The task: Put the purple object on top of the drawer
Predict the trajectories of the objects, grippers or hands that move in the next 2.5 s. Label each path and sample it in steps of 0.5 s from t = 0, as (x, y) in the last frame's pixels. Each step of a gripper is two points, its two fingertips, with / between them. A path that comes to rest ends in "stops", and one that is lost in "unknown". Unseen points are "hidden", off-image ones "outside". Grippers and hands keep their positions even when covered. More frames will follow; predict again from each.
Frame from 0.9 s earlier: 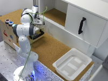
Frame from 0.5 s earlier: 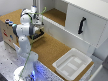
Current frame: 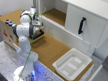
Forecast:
gripper: (35, 27)/(30, 27) (35, 28)/(29, 28) (33, 28)/(29, 28) (32, 27)/(30, 27) (31, 23)/(29, 23) (28, 19)/(26, 19)

